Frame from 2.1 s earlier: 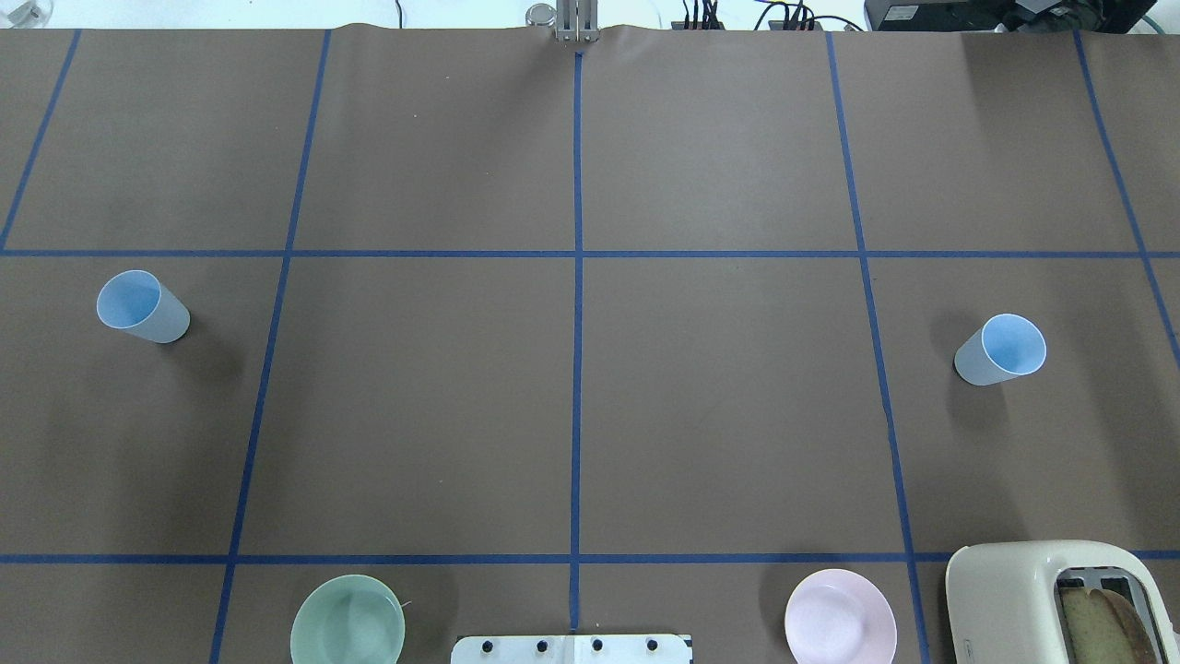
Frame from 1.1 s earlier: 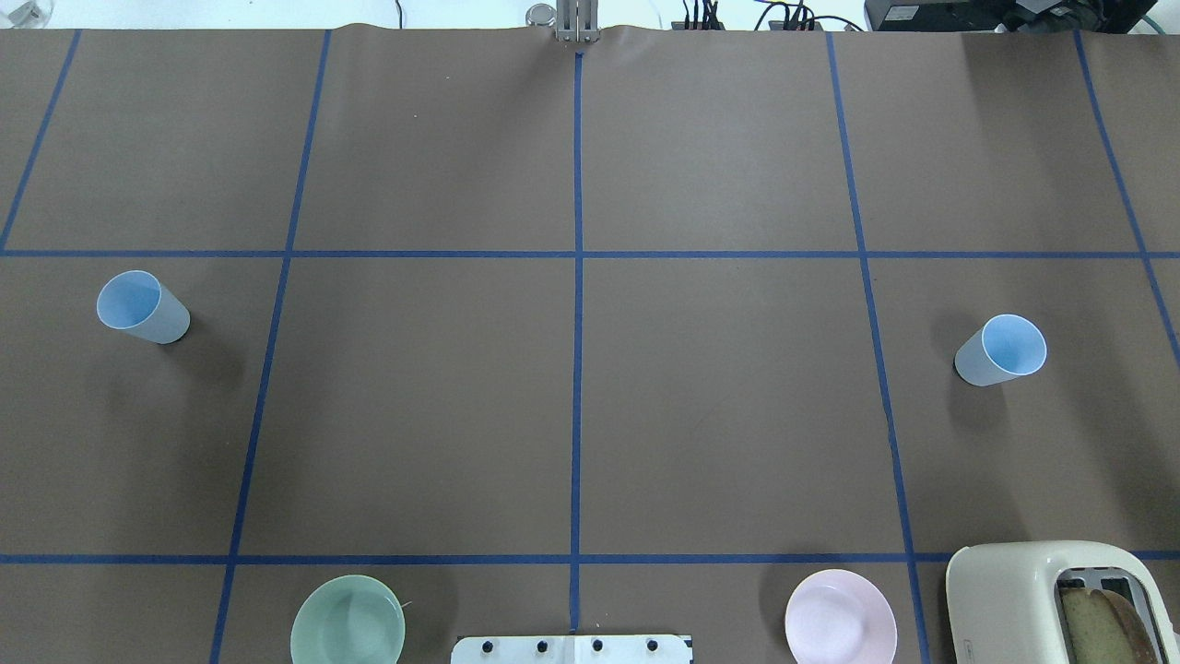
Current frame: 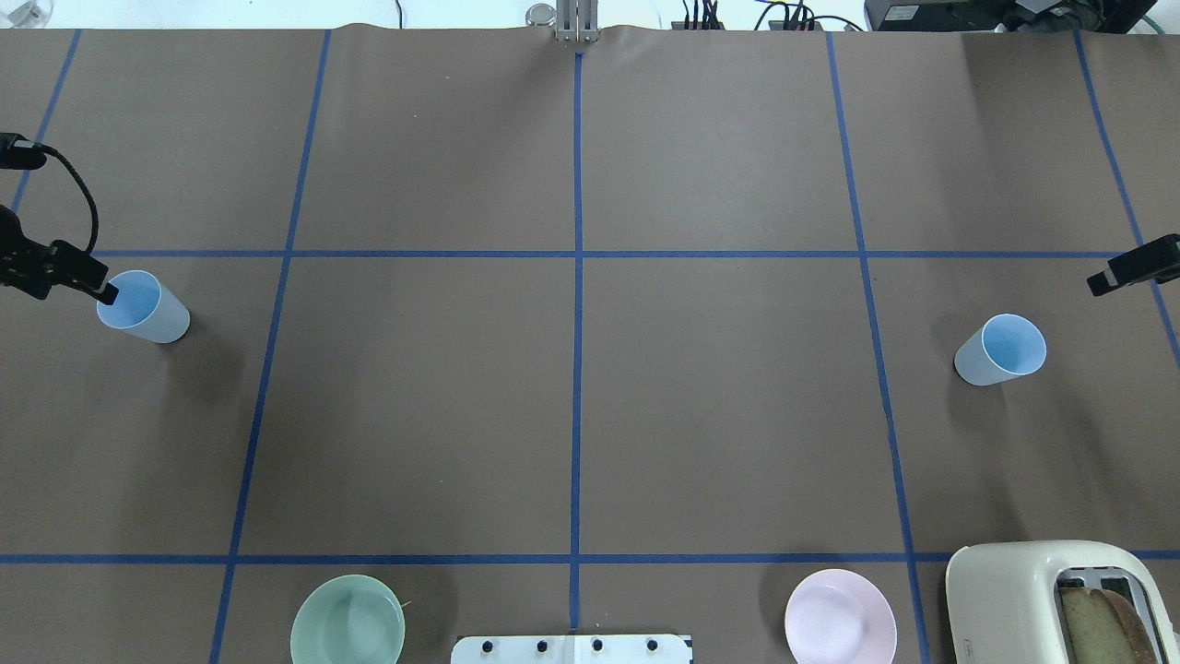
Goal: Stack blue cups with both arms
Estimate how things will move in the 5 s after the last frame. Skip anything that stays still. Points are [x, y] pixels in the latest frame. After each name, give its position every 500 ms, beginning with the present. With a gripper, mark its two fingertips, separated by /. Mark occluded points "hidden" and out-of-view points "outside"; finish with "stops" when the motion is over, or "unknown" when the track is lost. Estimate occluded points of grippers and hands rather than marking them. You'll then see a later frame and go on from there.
light blue cup: [142, 306] [142, 306] [147, 307] [153, 309] [159, 310] [210, 263] [328, 267] [430, 290] [492, 323] [526, 344] [562, 357]
robot's left gripper: [47, 291]/[110, 296] [59, 294]/[116, 300] [83, 294]/[126, 298] [101, 301]/[138, 305] [124, 307]/[137, 309] [174, 272]/[176, 272] [306, 262]/[308, 261] [390, 294]/[392, 294] [459, 332]/[461, 332] [498, 357]/[500, 357] [532, 368]/[534, 368]
robot's right gripper: [1099, 283]/[1158, 271] [1069, 321]/[1127, 304] [1056, 335]/[1114, 316] [1052, 338]/[1110, 319] [1052, 338]/[1109, 318] [1052, 341]/[1106, 321] [1054, 345]/[1103, 326] [1045, 344]/[1092, 326] [1022, 322]/[1070, 306] [1013, 315]/[1059, 300] [1010, 319]/[1056, 304]

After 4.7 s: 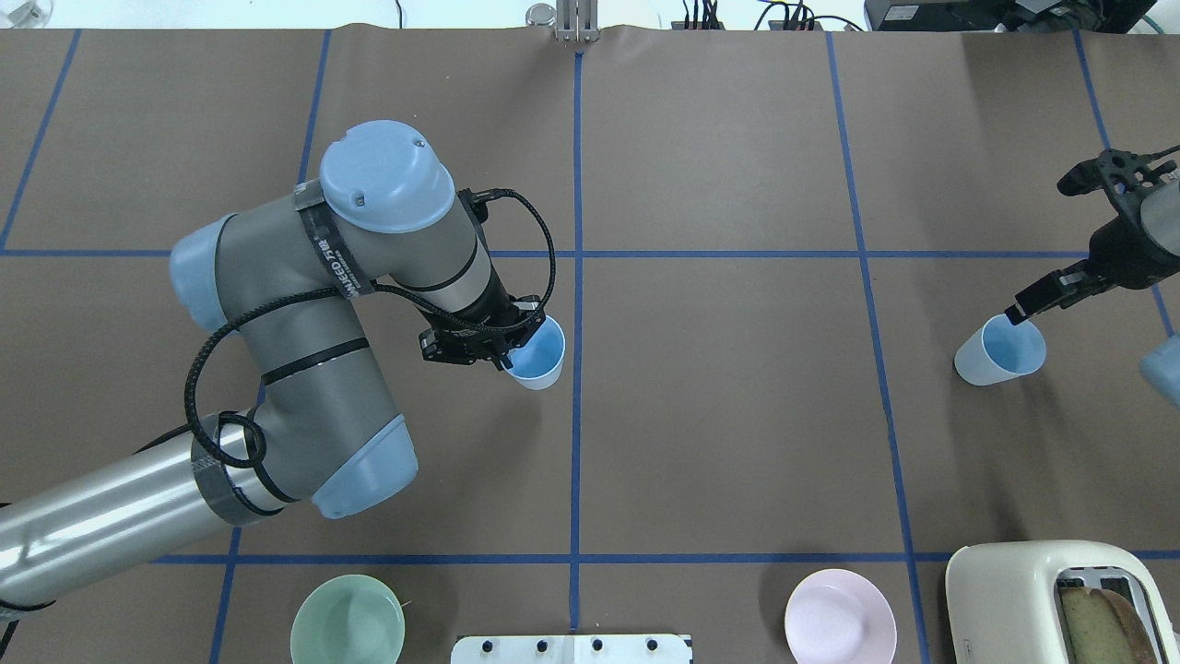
light blue cup: [535, 350] [576, 360] [579, 360] [580, 360] [582, 359] [585, 357] [586, 352] [586, 347] stops
light blue cup: [1001, 349] [1001, 349] [1001, 349] [998, 346] [992, 338] [978, 316] [948, 277] [901, 241] [847, 231] [787, 241] [723, 262]
robot's left gripper: [509, 364]/[511, 363] [543, 368]/[545, 368] [546, 368]/[548, 367] [548, 367]/[550, 367] [550, 368]/[552, 367] [555, 365]/[557, 365] [556, 359]/[558, 358] [556, 355]/[559, 354] [537, 338]/[563, 332] [465, 296]/[534, 279] [360, 255]/[430, 245]
robot's right gripper: [1011, 317]/[1057, 302] [1011, 323]/[1056, 307] [1013, 337]/[1056, 322] [1011, 341]/[1038, 331] [1018, 332]/[1019, 332] [1004, 305]/[1005, 304] [967, 256]/[968, 256] [929, 223]/[931, 223] [892, 218]/[894, 218] [813, 234]/[815, 233] [725, 266]/[727, 266]

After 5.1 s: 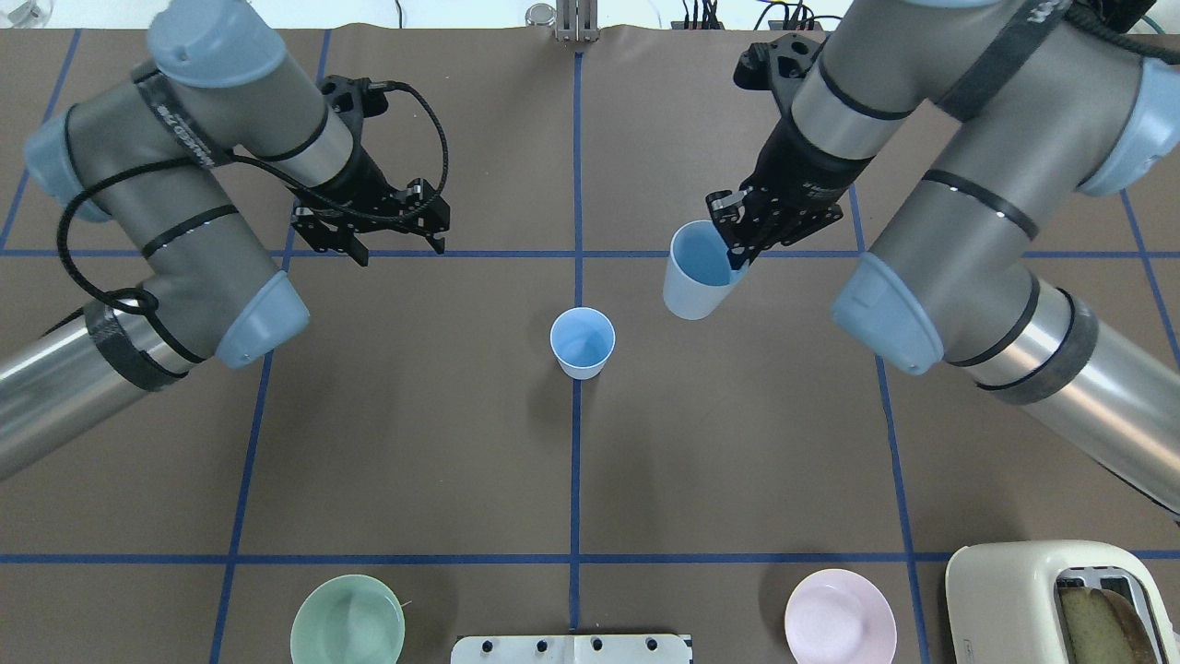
light blue cup: [704, 267] [630, 303] [603, 325] [591, 330] [585, 327] [582, 331] stops
robot's left gripper: [328, 245]/[396, 238] [254, 232]/[320, 233] [246, 232]/[312, 233] [245, 232]/[311, 234] [245, 233]/[312, 234] [245, 234]/[312, 235] [245, 234]/[312, 235] [244, 231]/[310, 232] [195, 194]/[262, 201] [88, 156]/[153, 174] outside
robot's right gripper: [698, 274]/[700, 274] [652, 301]/[654, 301] [634, 323]/[636, 322] [621, 325]/[623, 324] [614, 322]/[617, 321] [615, 322]/[617, 321] [603, 323]/[633, 320] [585, 313]/[660, 307] [694, 209]/[771, 214] [856, 139]/[934, 152] [1102, 138]/outside

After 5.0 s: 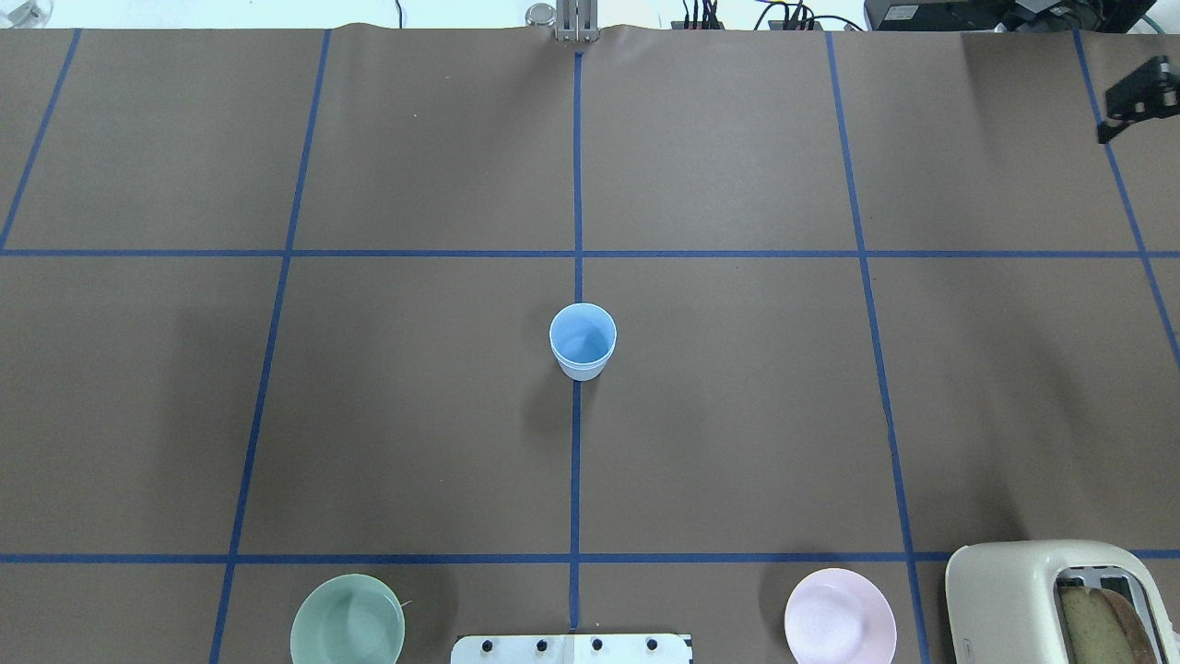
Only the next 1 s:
robot's right gripper: [1102, 138]/outside outside outside

